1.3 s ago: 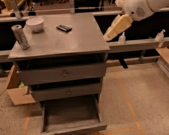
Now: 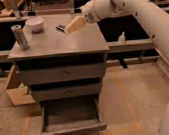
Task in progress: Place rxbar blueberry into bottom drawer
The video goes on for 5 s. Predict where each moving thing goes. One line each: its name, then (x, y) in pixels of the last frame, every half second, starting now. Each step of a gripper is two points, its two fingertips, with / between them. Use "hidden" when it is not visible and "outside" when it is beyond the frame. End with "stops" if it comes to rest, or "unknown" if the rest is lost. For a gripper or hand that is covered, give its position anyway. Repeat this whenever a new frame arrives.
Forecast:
robot gripper with yellow fingers: (66, 32)/(81, 8) (67, 35)/(83, 12) (70, 36)/(87, 16) (70, 35)/(88, 18) (69, 35)/(87, 20) (68, 33)/(85, 19) (65, 32)/(82, 18) (62, 31)/(79, 18) (60, 32)/(77, 20) (60, 33)/(77, 21) (59, 33)/(76, 21)

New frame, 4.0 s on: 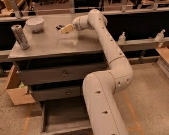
robot gripper with yellow fingers: (60, 32)/(77, 20) (60, 33)/(77, 21) (59, 33)/(76, 21) (58, 33)/(75, 21) (57, 32)/(74, 21) (56, 33)/(74, 22) (58, 32)/(73, 23) (61, 30)/(71, 24) (63, 28)/(68, 26) (63, 28)/(67, 25) (62, 27)/(67, 25)

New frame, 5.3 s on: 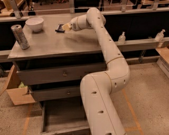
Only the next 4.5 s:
robot gripper with yellow fingers: (62, 27)/(67, 24) (59, 27)/(67, 22) (55, 27)/(68, 20) (51, 29)/(69, 20) (49, 36)/(67, 25) (49, 36)/(67, 26) (49, 35)/(67, 25) (49, 34)/(67, 23) (49, 32)/(67, 21) (49, 28)/(66, 17)

